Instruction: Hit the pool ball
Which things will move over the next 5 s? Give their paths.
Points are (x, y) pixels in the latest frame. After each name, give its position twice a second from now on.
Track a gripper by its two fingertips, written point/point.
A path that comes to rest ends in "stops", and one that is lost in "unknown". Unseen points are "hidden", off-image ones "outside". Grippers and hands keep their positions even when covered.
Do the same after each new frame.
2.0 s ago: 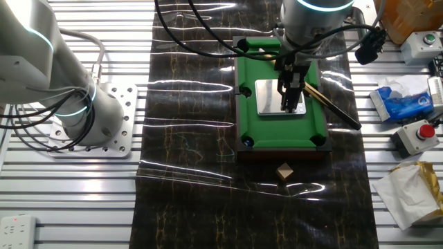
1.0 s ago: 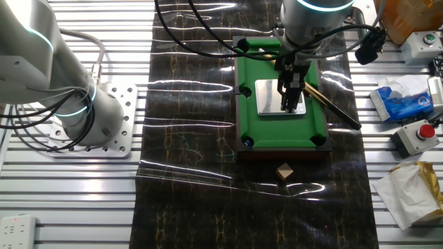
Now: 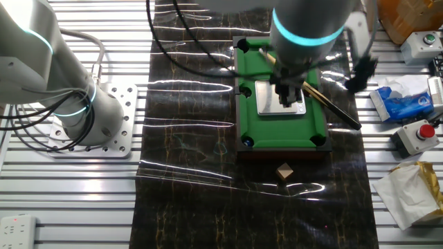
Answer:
gripper: (281, 81)/(283, 102) (284, 89)/(284, 92) (294, 91)/(294, 91) (311, 99)/(311, 99) (345, 116)/(345, 116) (342, 118)/(342, 118) (360, 116)/(360, 116) (366, 108)/(368, 116) (366, 101)/(365, 120) (377, 99)/(376, 120) (378, 100)/(377, 120)

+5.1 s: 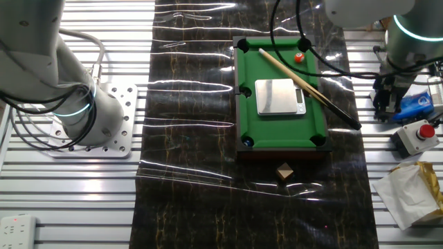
gripper: (378, 99)/(377, 119) (376, 101)/(380, 115) (371, 97)/(382, 109) (357, 92)/(372, 99) (336, 92)/(357, 92) (319, 95)/(335, 87) (311, 95)/(323, 84) (310, 96)/(321, 83) (311, 100)/(324, 86) (325, 134)/(339, 118) (339, 154)/(354, 137)

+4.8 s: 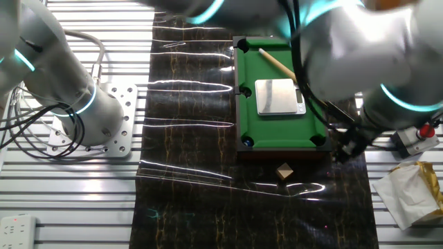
gripper: (337, 154)/(352, 137) (339, 142)/(352, 127) (337, 125)/(347, 115) (344, 119)/(355, 109) (351, 116)/(361, 106) (349, 111)/(359, 102) (350, 106)/(361, 98) (336, 113)/(353, 101) (324, 116)/(341, 104) (322, 117)/(339, 105) (325, 116)/(337, 108)

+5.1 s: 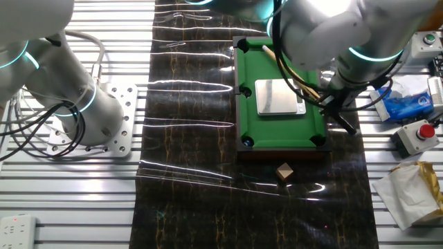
wooden cue stick with black handle: (310, 91) (314, 91) (318, 91) (318, 94) (315, 98) (310, 100) (302, 102) (294, 106) (288, 105) (287, 104) (286, 101)
gripper: (325, 116)/(336, 109) (329, 114)/(334, 111) (334, 113)/(339, 110) (332, 116)/(338, 114) (320, 126)/(327, 125) (307, 123)/(314, 123) (294, 122)/(301, 124) (285, 124)/(291, 128) (279, 121)/(285, 124) (276, 121)/(283, 124) (276, 119)/(283, 122)

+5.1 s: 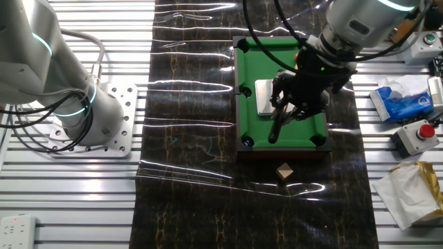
wooden cue stick with black handle: (286, 101) (288, 98) (291, 94) (294, 91) (289, 94) stops
gripper: (276, 118)/(282, 122) (275, 117)/(281, 120) (281, 112)/(286, 116) (285, 106)/(291, 110) (277, 108)/(283, 112) stops

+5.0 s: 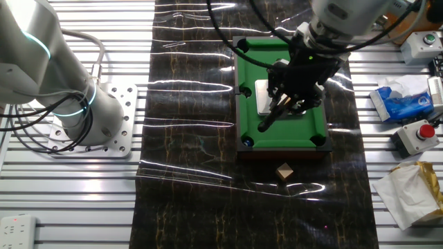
wooden cue stick with black handle: (288, 93) (288, 92) (279, 95) (275, 98) stops
gripper: (274, 110)/(280, 114) (274, 108)/(280, 113) (265, 112)/(272, 116) (258, 116)/(265, 119) (259, 116)/(266, 120) (263, 118)/(269, 122) stops

